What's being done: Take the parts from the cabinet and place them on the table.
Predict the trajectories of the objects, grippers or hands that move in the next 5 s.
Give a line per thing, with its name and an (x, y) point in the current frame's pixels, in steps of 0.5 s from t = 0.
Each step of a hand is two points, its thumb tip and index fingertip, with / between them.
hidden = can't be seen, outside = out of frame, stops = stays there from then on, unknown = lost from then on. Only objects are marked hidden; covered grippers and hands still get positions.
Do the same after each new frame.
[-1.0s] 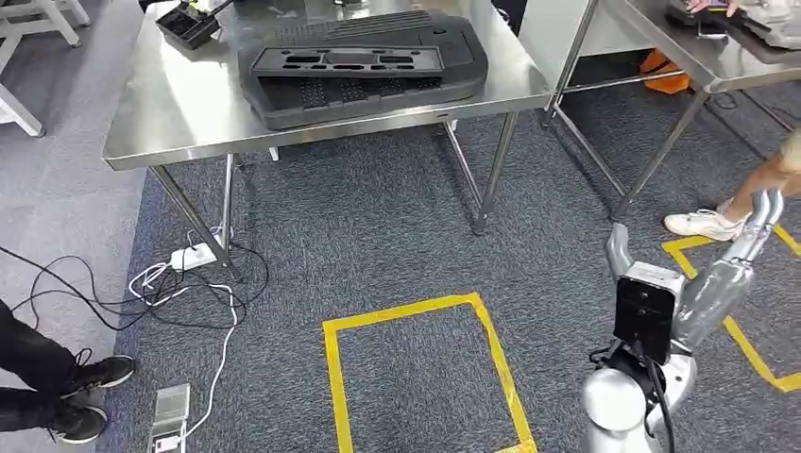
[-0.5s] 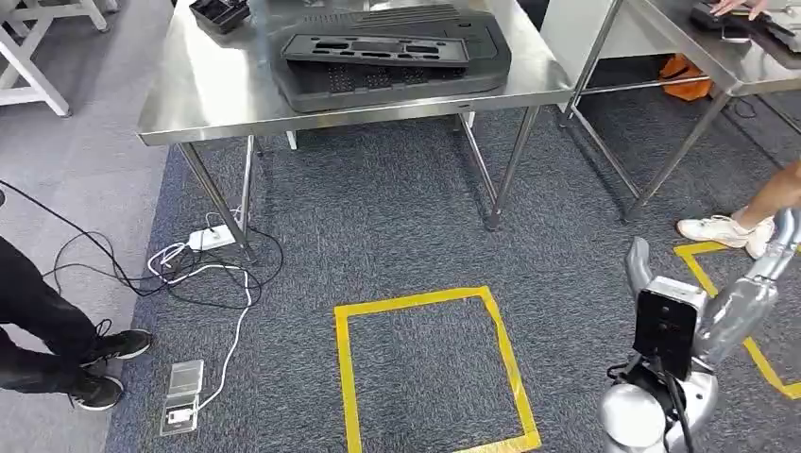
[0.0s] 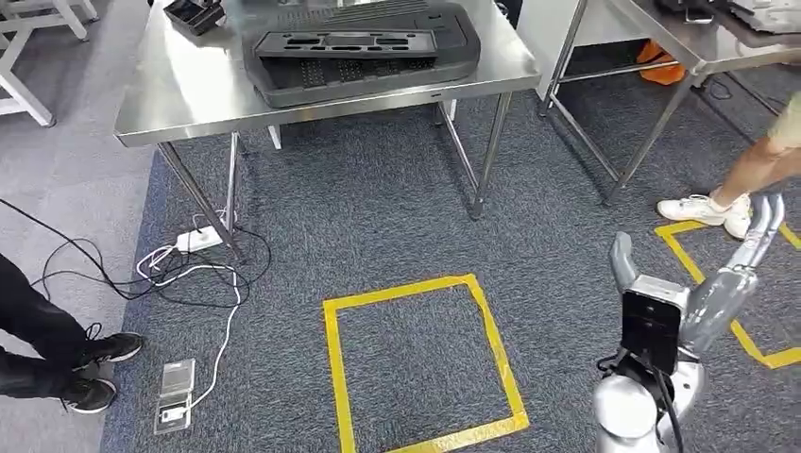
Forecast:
right robot hand: (622, 234)/(765, 196) (623, 234)/(765, 196) (624, 234)/(766, 196) (625, 235)/(767, 197) (627, 234)/(768, 197) (630, 239)/(772, 201) (636, 243)/(779, 206) (628, 239)/(767, 201) (643, 241)/(787, 203) (634, 238)/(776, 199) (627, 236)/(765, 194)

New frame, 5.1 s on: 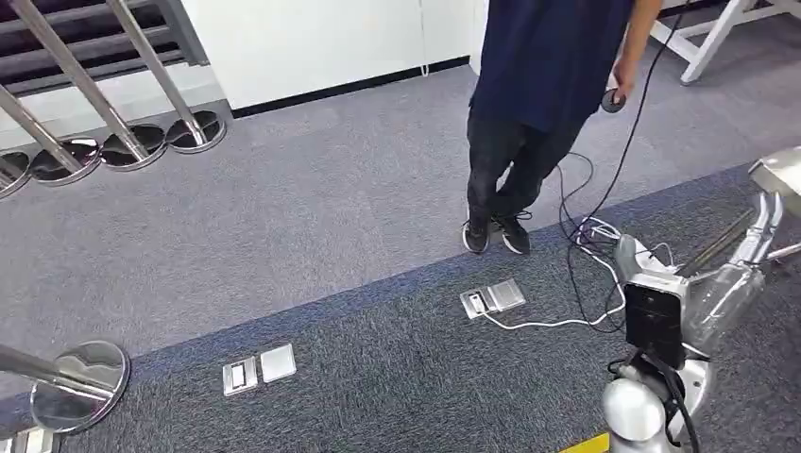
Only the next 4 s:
right robot hand: (626, 235)/(763, 193) (632, 243)/(770, 200) (625, 239)/(760, 198) (628, 241)/(766, 199) (632, 242)/(771, 201) (631, 242)/(771, 199) (629, 236)/(767, 192) (638, 239)/(780, 197) (646, 243)/(791, 203)

